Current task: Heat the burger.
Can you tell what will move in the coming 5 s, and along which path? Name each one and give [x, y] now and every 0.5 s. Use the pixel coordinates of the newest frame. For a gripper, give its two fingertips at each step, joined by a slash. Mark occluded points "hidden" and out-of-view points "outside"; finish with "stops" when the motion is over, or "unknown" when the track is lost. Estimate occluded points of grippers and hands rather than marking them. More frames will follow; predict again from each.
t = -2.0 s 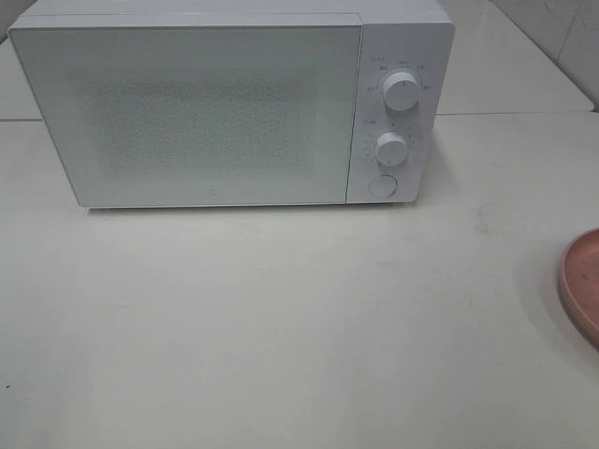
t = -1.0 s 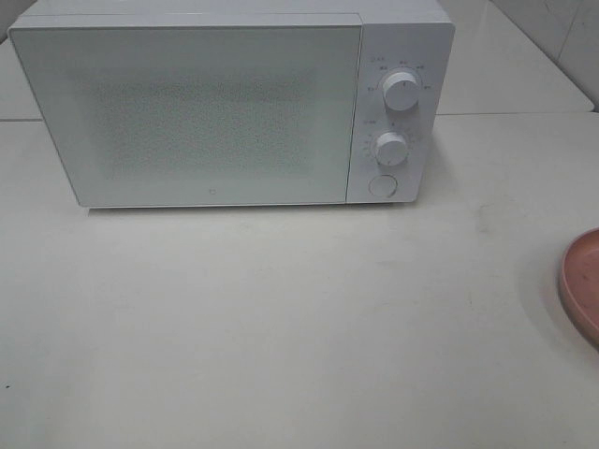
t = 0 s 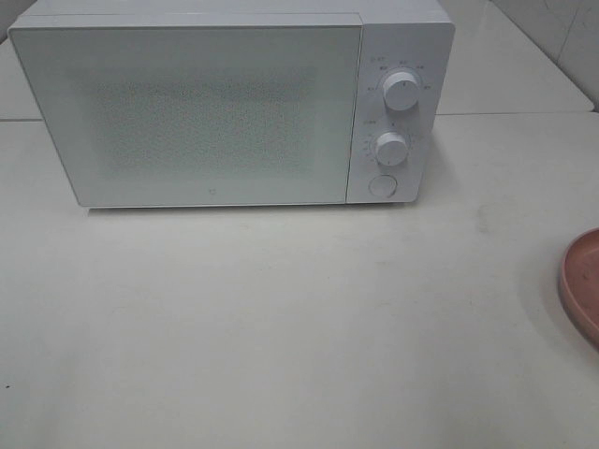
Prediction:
black robot gripper: outside outside outside outside [446, 134]/[453, 134] [425, 145]/[433, 145] [398, 164]/[406, 164] [390, 179]/[397, 180] [393, 189]/[398, 193] [391, 200]/[394, 206] [389, 211]/[389, 219]

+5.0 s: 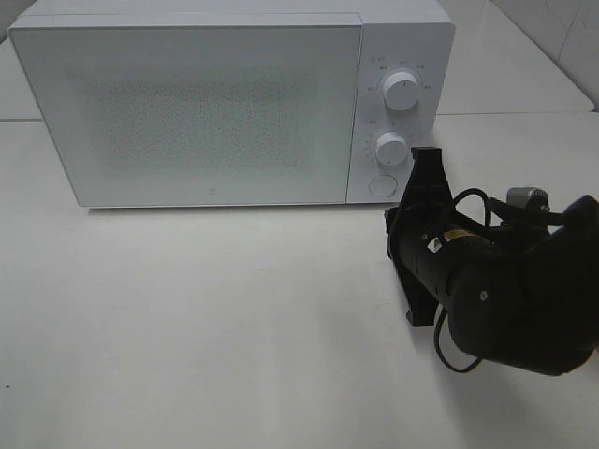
white microwave door: [198, 114] [198, 114] [198, 114] [198, 114] [198, 114] [198, 114] [182, 157] [130, 200] [110, 215] stops
black robot gripper: [389, 211]/[389, 219] [384, 195]/[384, 202] [382, 183]/[382, 190] [380, 183]/[380, 189] [382, 180]/[382, 187] [380, 182]/[380, 189] [379, 182]/[379, 189] [379, 181]/[379, 188] [385, 180]/[385, 187] [383, 193]/[385, 199] [361, 222]/[366, 227]

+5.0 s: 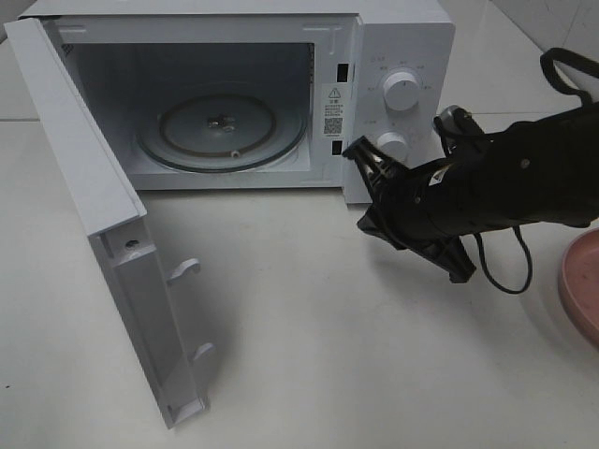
black robot gripper: [361, 222]/[366, 227] [402, 267]/[412, 268] [467, 300]/[495, 296] [478, 293]/[582, 275] [519, 294]/[597, 274] [533, 304]/[597, 284] [525, 314]/[595, 293] [541, 322]/[591, 301] [567, 321]/[583, 305] [573, 324]/[584, 310] [572, 328]/[584, 315]

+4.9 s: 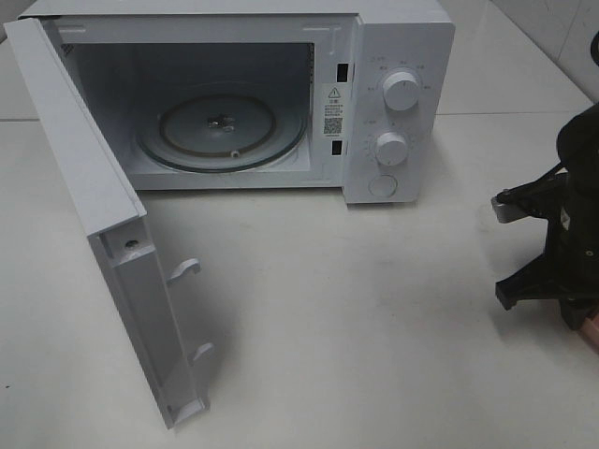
pink plate: [589, 292] [589, 293] [588, 283] [585, 272] [580, 268] [541, 268] [477, 248] [421, 234] [344, 214] [339, 207] [311, 206]
burger: hidden hidden hidden hidden hidden [566, 223] [491, 200] [427, 184] [341, 174] [324, 167] [296, 166]
black robot gripper: [574, 327]/[585, 314] [567, 330]/[579, 316] [560, 326]/[572, 311] [551, 314]/[563, 298] [543, 318]/[554, 299] [508, 321]/[515, 301] [457, 306]/[462, 287] [419, 295]/[422, 276] [387, 269]/[388, 250] [387, 252]/[388, 233] [373, 244]/[375, 226]

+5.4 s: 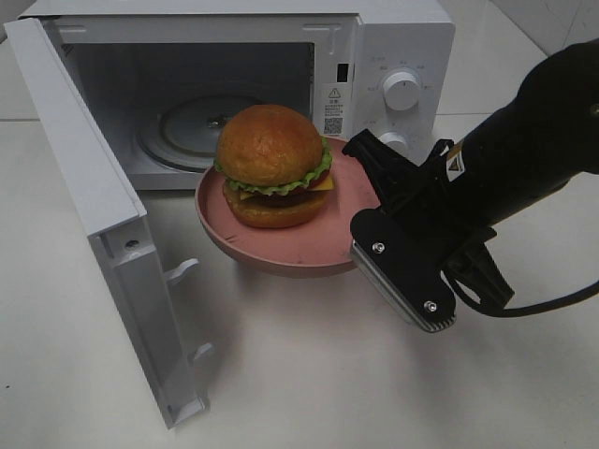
pink plate: [289, 205] [280, 192] [259, 175] [241, 168] [227, 158] [224, 144] [224, 136] [222, 131] [221, 126] stops
burger: [273, 166] [266, 153] [247, 139] [228, 137] [216, 130] [215, 115] [215, 104] [211, 99] [208, 94] stops
black robot gripper: [362, 239]/[365, 220] [350, 225]/[354, 209] [317, 208]/[319, 192] [290, 194]/[292, 179] [266, 180]/[268, 166] [249, 166]/[251, 152] [246, 162]/[246, 144] [250, 165]/[248, 141] [255, 168]/[249, 137] [278, 183]/[269, 122] [300, 201]/[293, 134]

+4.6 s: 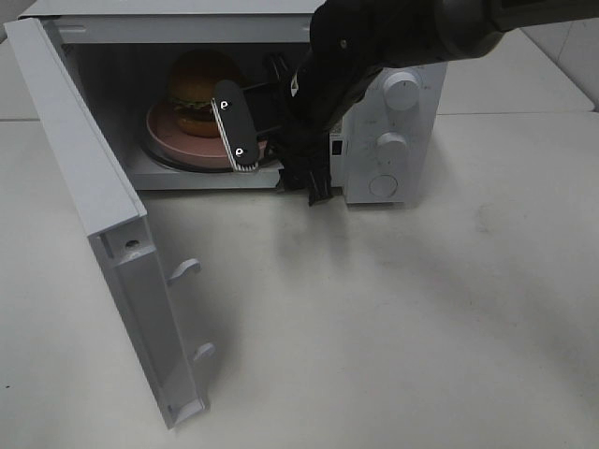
black robot gripper: [283, 185]/[274, 122] [304, 205]/[298, 137] [333, 226]/[330, 151] [383, 261]/[408, 187] [460, 288]/[506, 219] [558, 315]/[597, 248] outside outside outside outside outside

